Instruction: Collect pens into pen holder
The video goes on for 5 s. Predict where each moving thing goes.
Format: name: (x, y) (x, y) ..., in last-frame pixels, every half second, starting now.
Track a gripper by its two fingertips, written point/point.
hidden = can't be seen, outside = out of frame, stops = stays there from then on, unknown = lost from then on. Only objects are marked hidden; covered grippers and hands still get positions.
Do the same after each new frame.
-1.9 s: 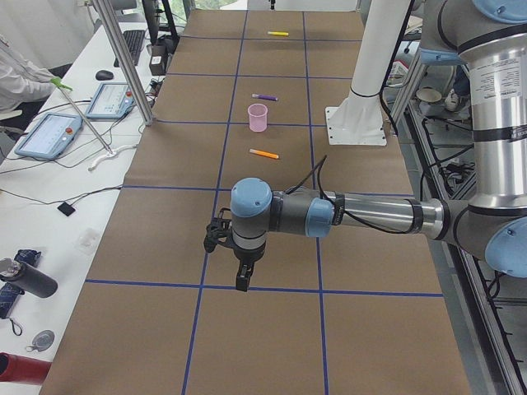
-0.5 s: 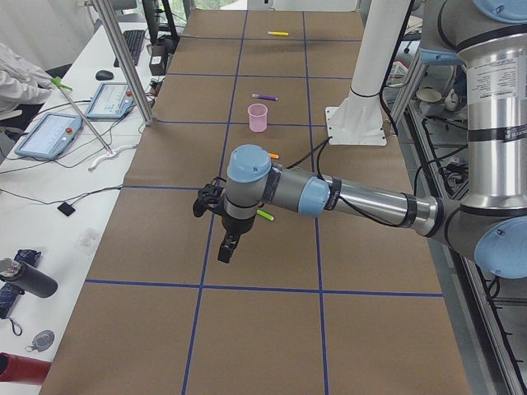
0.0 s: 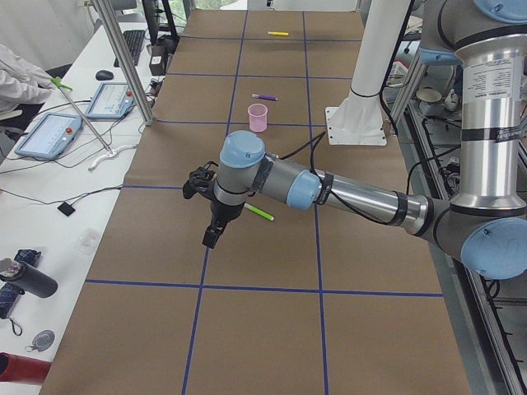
yellow pen: (278, 34) (278, 34) (278, 34) (278, 34) (278, 34) (278, 34) (278, 34) (278, 34) (278, 34) (275, 33) (263, 29)
robot's right gripper: (267, 6)/outside (265, 15)/(265, 9) (269, 25)/(269, 18) (272, 29)/(273, 23) (272, 32)/(272, 27) (269, 34)/(270, 30) (269, 35)/(269, 31) (269, 35)/(270, 32) (270, 35)/(270, 33) (269, 35)/(269, 33) (257, 30)/(257, 28)

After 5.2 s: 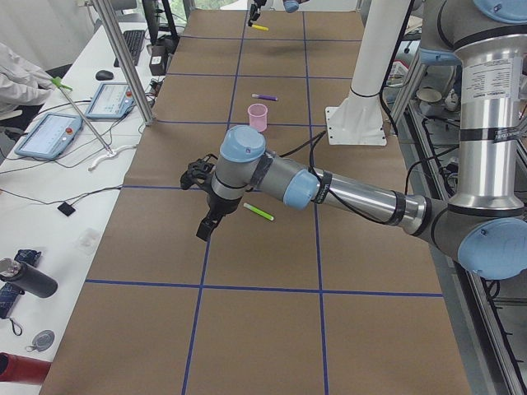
yellow pen: (259, 27) (250, 35) (242, 45) (247, 67) (252, 89) (254, 99) (255, 105) (256, 110) (257, 115) stops
robot's left gripper: (204, 238)/(221, 216) (201, 235)/(219, 213) (202, 223)/(222, 205) (198, 219)/(218, 202) (194, 220)/(215, 203) (194, 220)/(214, 203) (193, 220)/(214, 203) (199, 213)/(217, 196) (218, 202)/(234, 184) (235, 200)/(249, 183) (239, 205)/(252, 189)
robot's right gripper: (249, 27)/(249, 26) (237, 28)/(236, 27) (233, 42)/(232, 41) (241, 70)/(239, 69) (244, 85)/(242, 84) (246, 96)/(245, 94) (248, 97)/(244, 93) (246, 92)/(240, 83) (231, 72)/(228, 64) (226, 48)/(223, 42) (228, 41)/(224, 35)

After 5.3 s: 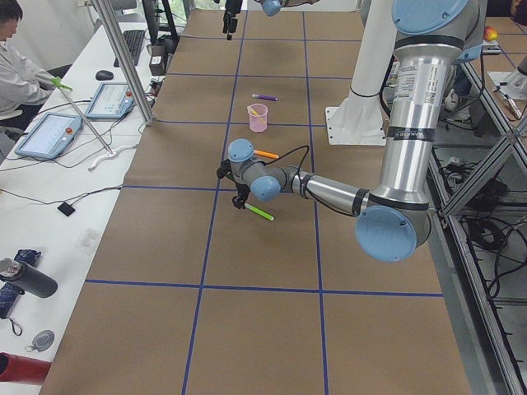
green pen: (259, 211) (259, 211) (259, 211) (259, 211) (259, 211) (258, 194) (257, 180) hidden hidden hidden hidden
robot's left gripper: (243, 208)/(255, 194) (248, 209)/(257, 198) (250, 210)/(257, 201) (249, 210)/(256, 201) (249, 209)/(253, 203) (249, 202)/(252, 199) (246, 161)/(249, 159) (240, 110)/(243, 108) (242, 83)/(245, 81) (243, 86)/(246, 84) (243, 92)/(245, 89)

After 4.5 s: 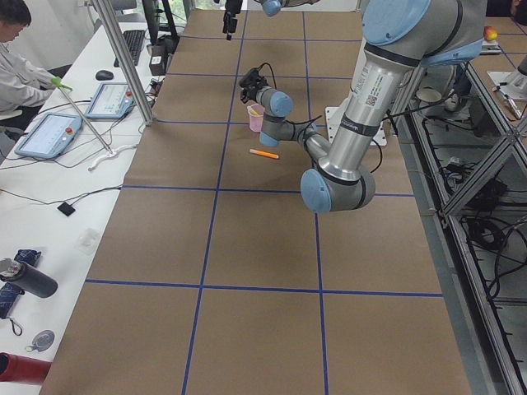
robot's left gripper: (243, 86)/(246, 84) (243, 92)/(245, 89) (243, 95)/(252, 85) (242, 103)/(255, 88) (234, 121)/(247, 105) (215, 155)/(230, 135) (211, 180)/(227, 159) (210, 178)/(227, 157) (212, 180)/(229, 159) stops
robot's right gripper: (228, 41)/(224, 34) (228, 41)/(224, 34) (228, 41)/(224, 34) (228, 41)/(224, 34) (230, 46)/(228, 40) (238, 64)/(239, 56) (253, 83)/(255, 73) (257, 98)/(259, 89) (258, 100)/(259, 93) stops

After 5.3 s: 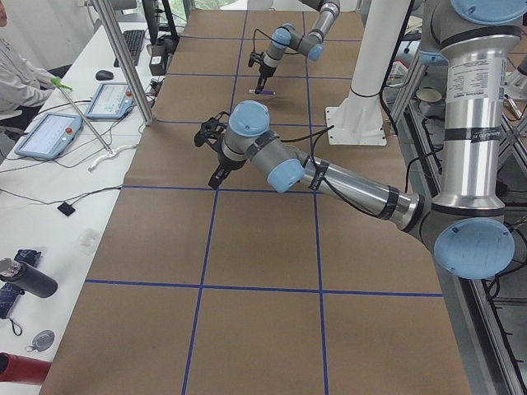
purple pen: (262, 92) (258, 91) (254, 89) (250, 87) (253, 98) (255, 108) (257, 116) hidden hidden hidden hidden
robot's left gripper: (216, 184)/(232, 164) (215, 188)/(231, 168) (213, 192)/(228, 171) (211, 194)/(227, 173) (211, 194)/(226, 174) (211, 194)/(226, 173) (217, 187)/(232, 167) (228, 171)/(240, 152) (240, 156)/(248, 139) (243, 154)/(250, 139) (246, 155)/(252, 143)
robot's right gripper: (256, 93)/(256, 91) (243, 82)/(243, 80) (241, 80)/(242, 78) (244, 86)/(245, 84) (245, 93)/(246, 91) (246, 95)/(248, 90) (245, 87)/(248, 77) (232, 69)/(235, 60) (228, 40)/(227, 31) (232, 25)/(228, 17) (235, 21)/(230, 14)

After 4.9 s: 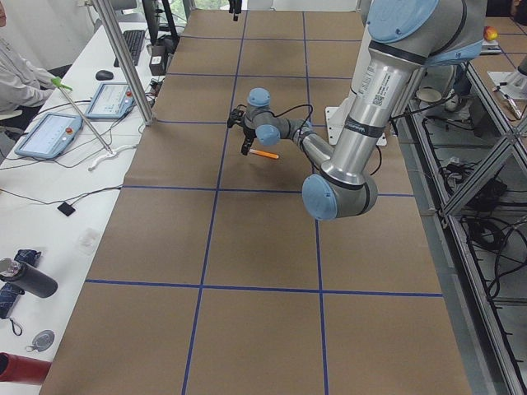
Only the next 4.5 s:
orange pen: (264, 154) (264, 154) (264, 154) (264, 154) (264, 153) (263, 150) (261, 128) (258, 101) (255, 87) (252, 94)
robot's left gripper: (245, 155)/(252, 142) (250, 155)/(254, 146) (252, 155)/(256, 147) (253, 155)/(256, 148) (256, 156)/(259, 150) (255, 152)/(257, 149) (252, 122)/(253, 120) (248, 88)/(249, 85) (248, 82)/(250, 79) (244, 92)/(246, 89)

